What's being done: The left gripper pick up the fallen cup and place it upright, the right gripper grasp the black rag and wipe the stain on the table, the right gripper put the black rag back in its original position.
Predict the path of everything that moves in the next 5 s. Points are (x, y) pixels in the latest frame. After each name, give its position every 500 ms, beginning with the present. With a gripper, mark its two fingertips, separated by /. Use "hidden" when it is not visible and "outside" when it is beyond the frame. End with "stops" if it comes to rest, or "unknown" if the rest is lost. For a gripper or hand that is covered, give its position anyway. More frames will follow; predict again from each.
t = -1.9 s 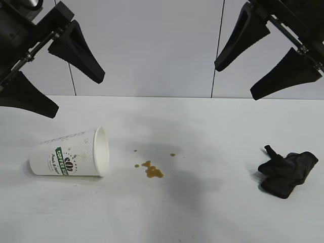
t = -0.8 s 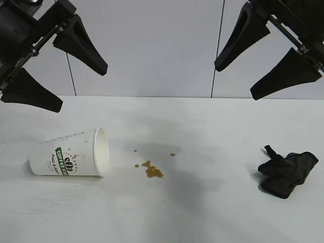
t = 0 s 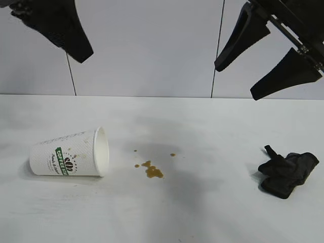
white paper coffee cup: (71, 154) (71, 154) (71, 154) (71, 154) (72, 155) (72, 154) (72, 152) (82, 109) (85, 80) (87, 91) (73, 112)
robot's left gripper: (68, 47)/(78, 60) (86, 90)/(77, 118) (88, 113)/(77, 141) (91, 130)/(78, 157) (98, 144)/(83, 171) (100, 145)/(87, 171) (97, 148)/(88, 168) (106, 109)/(101, 130) (95, 49)/(105, 64) (107, 69)/(118, 82) (83, 93)/(97, 107)

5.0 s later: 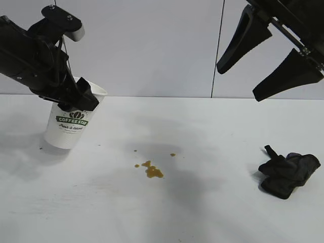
white paper coffee cup: (73, 112) (77, 116) (67, 115) (69, 102) (71, 112) (73, 125) (74, 131) (73, 132) (62, 135) (55, 137) (41, 142)
robot's left gripper: (83, 93)/(97, 107) (83, 92)/(99, 103) (72, 94)/(88, 101) (74, 78)/(84, 88) (79, 107)/(87, 119) (81, 111)/(88, 124) (81, 111)/(88, 124) (82, 114)/(88, 128) (62, 118)/(68, 132) (62, 122)/(68, 138) (50, 127)/(54, 146)

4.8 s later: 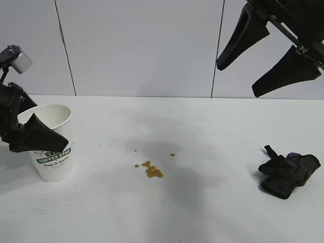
white paper coffee cup: (49, 141) (32, 143) (23, 142) (21, 140) (21, 142) (20, 144) stops
robot's left gripper: (59, 130)/(64, 147) (33, 124)/(35, 145) (21, 129)/(24, 149) (19, 126)/(23, 146) (17, 126)/(25, 145) (10, 139)/(19, 159) (1, 140)/(11, 161) outside outside outside outside

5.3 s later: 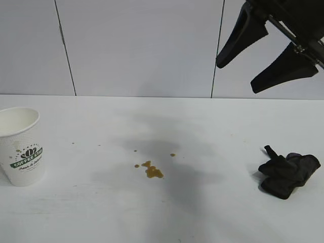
black rag: (288, 172) (288, 172) (288, 172) (288, 172) (288, 174) (266, 166) (190, 144) (146, 178) (188, 163) (183, 160) (140, 178)
robot's right gripper: (225, 72)/(248, 88) (246, 97)/(270, 106) (275, 135)/(302, 138) (293, 160)/(320, 160) (284, 178)/(309, 177) (285, 172)/(287, 172) (186, 125)/(189, 125) (140, 162)/(142, 162) (190, 156)/(192, 156) (174, 149)/(176, 150) (128, 177)/(130, 177)

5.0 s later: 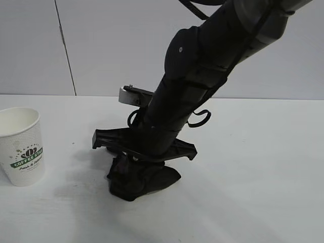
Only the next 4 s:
black rag: (140, 178) (194, 158) (211, 164) (213, 169) stops
robot's right gripper: (128, 177)/(130, 177) (186, 162)/(188, 162) (208, 172)/(210, 172) (197, 163)/(222, 164) (260, 112)/(288, 103) outside stops

